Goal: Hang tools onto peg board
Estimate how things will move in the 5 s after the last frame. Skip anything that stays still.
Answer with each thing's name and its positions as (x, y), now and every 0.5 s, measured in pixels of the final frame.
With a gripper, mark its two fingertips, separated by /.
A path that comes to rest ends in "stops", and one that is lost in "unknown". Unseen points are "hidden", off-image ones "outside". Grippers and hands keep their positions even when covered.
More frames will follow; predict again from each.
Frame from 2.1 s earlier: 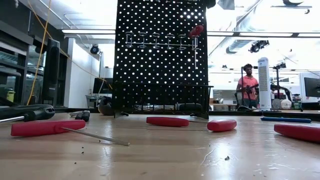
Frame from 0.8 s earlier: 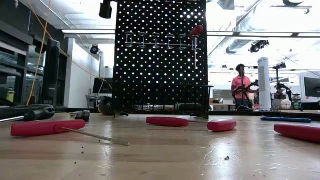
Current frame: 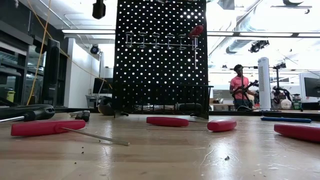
small red T-handle hex key: hidden hidden (154, 2) (154, 3) (157, 3) (160, 3) (159, 2) hidden hidden (193, 7) (186, 12)

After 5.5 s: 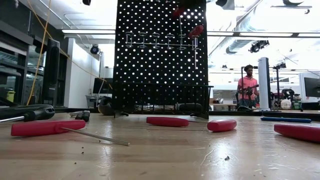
small red T-handle hex key: (179, 18) (183, 24) (183, 37) stops
large red T-handle hex key: (299, 132) (299, 132) (299, 132) (299, 132) (299, 132) (299, 132) (301, 132) (305, 132) hidden (318, 132) hidden
right gripper: (176, 8)/(182, 12) (180, 13)/(187, 16) (182, 12)/(197, 16) outside outside (294, 71)/(319, 76) (280, 111)/(303, 111) (296, 140)/(313, 135) (316, 139)/(319, 134) (319, 128)/(319, 123) outside

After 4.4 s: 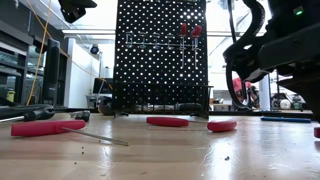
large red T-handle hex key: (318, 132) hidden (302, 129) (302, 129) (302, 129) (302, 129) (302, 129) (302, 129) (293, 120) (267, 123) (254, 125)
medium red T-handle hex key: (221, 125) (221, 125) (221, 125) (221, 125) (221, 125) (221, 125) (221, 125) (221, 125) (221, 125) (215, 125) (211, 125)
left gripper: (97, 6)/(94, 3) (98, 8)/(95, 5) (101, 5)/(98, 3) (101, 4)/(98, 2) (102, 2)/(99, 1) (102, 4)/(99, 2) (104, 8)/(101, 5) (105, 10)/(102, 6) outside outside outside
right gripper: (319, 128)/(319, 123) outside (289, 118)/(295, 114) outside (295, 96)/(308, 97) (295, 93)/(317, 95) (302, 118)/(319, 121) (310, 128)/(319, 130) (303, 118)/(314, 119) outside outside

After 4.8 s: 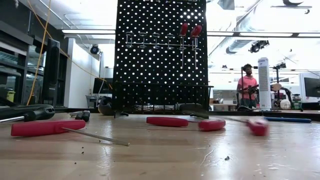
large red T-handle hex key: (251, 125) (259, 126) (266, 127) (271, 127) hidden hidden hidden hidden hidden hidden hidden

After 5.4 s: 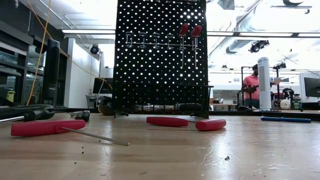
large red T-handle hex key: hidden (115, 11) (125, 8) (134, 4) (136, 3) (151, 4) hidden hidden hidden hidden hidden
left gripper: outside (108, 12)/(116, 8) (116, 8)/(126, 4) (125, 5)/(137, 1) (126, 5)/(139, 1) outside outside outside outside outside outside

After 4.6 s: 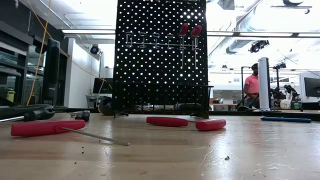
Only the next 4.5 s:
large red T-handle hex key: hidden hidden hidden hidden hidden hidden (166, 5) (172, 6) (175, 8) (176, 9)

